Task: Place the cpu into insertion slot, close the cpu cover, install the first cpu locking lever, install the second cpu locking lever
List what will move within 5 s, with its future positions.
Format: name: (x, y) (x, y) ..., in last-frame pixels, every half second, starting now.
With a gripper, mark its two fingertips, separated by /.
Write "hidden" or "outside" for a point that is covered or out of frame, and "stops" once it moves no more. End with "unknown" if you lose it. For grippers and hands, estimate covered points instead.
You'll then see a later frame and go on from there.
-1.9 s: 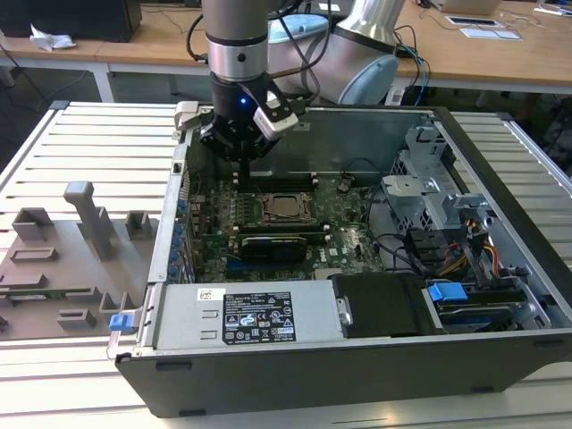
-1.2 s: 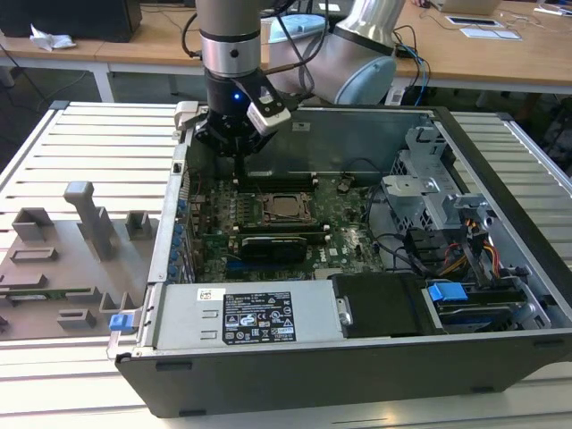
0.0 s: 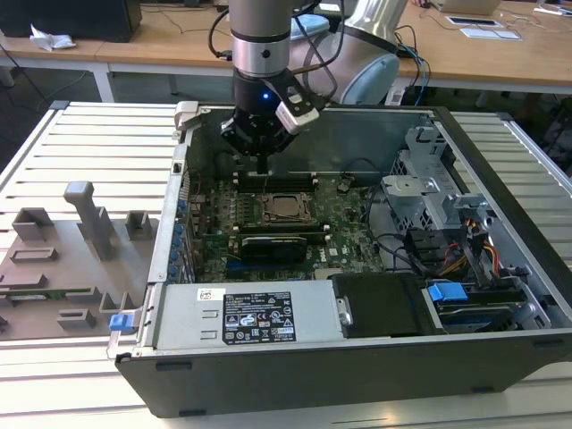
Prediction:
first metal CPU locking lever: (266, 182) (278, 185) stops
gripper: (264, 173)/(263, 173) (267, 174)/(267, 174) (267, 179)/(267, 179) (267, 183)/(266, 183) (269, 187)/(268, 187) (272, 187)/(272, 187) (272, 187)/(272, 187) (272, 187)/(272, 187) (272, 187)/(272, 187) (273, 187)/(273, 187) (277, 187)/(277, 187)

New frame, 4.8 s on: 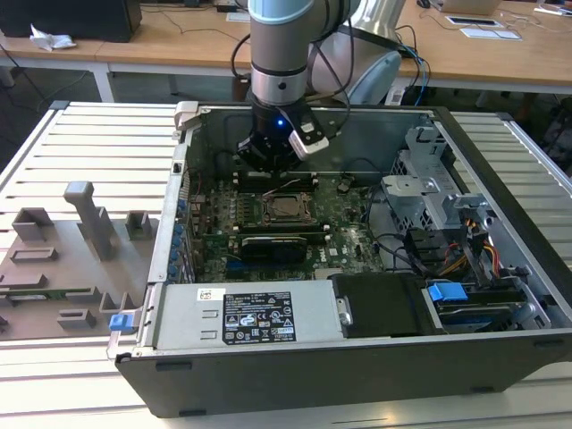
gripper: (275, 187)/(275, 187) (280, 188)/(280, 188) (283, 189)/(283, 189) (287, 190)/(287, 190) (290, 192)/(290, 192) (292, 194)/(292, 194) (295, 194)/(294, 194) (296, 193)/(296, 193) (297, 191)/(296, 191) (298, 197)/(297, 198) (300, 209)/(299, 209)

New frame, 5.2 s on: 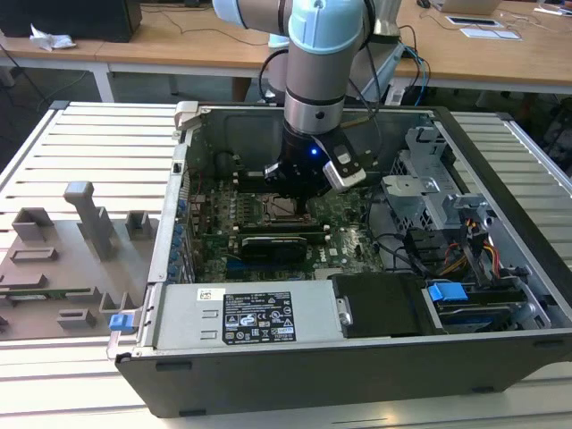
gripper: (300, 212)/(300, 212) (300, 210)/(300, 210) (301, 207)/(301, 207) (301, 203)/(301, 203) (302, 199)/(302, 199) (302, 197)/(302, 197) (303, 194)/(302, 194) stops

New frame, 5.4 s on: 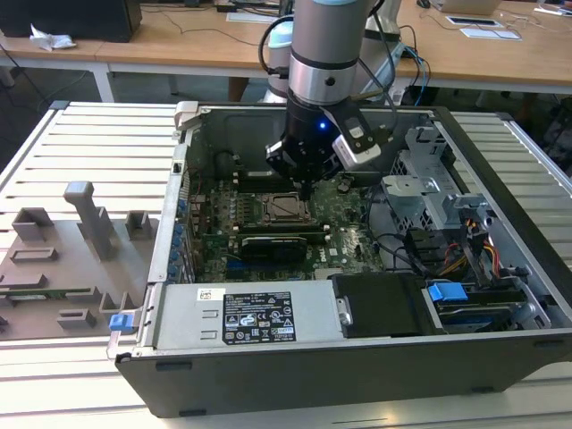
gripper: (305, 199)/(304, 199) (306, 207)/(306, 207) (307, 212)/(307, 212) (306, 202)/(305, 203) (305, 207)/(305, 207) (305, 211)/(304, 211) (304, 217)/(304, 217) (301, 218)/(301, 218) (290, 219)/(290, 219) (278, 222)/(277, 222) (266, 222)/(265, 222)

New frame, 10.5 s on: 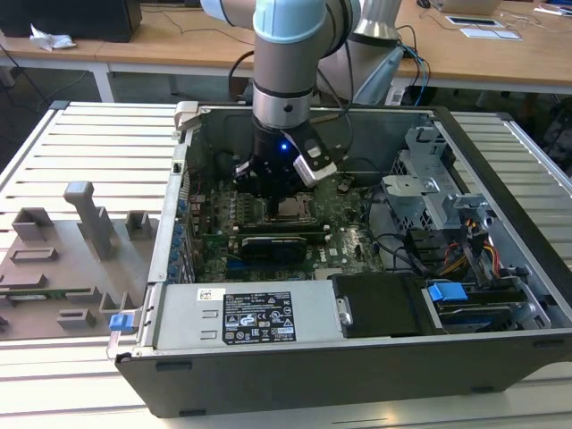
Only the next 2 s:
gripper: (275, 213)/(275, 213) (286, 209)/(286, 209) (293, 199)/(292, 199) (294, 190)/(294, 190) (294, 189)/(294, 189)

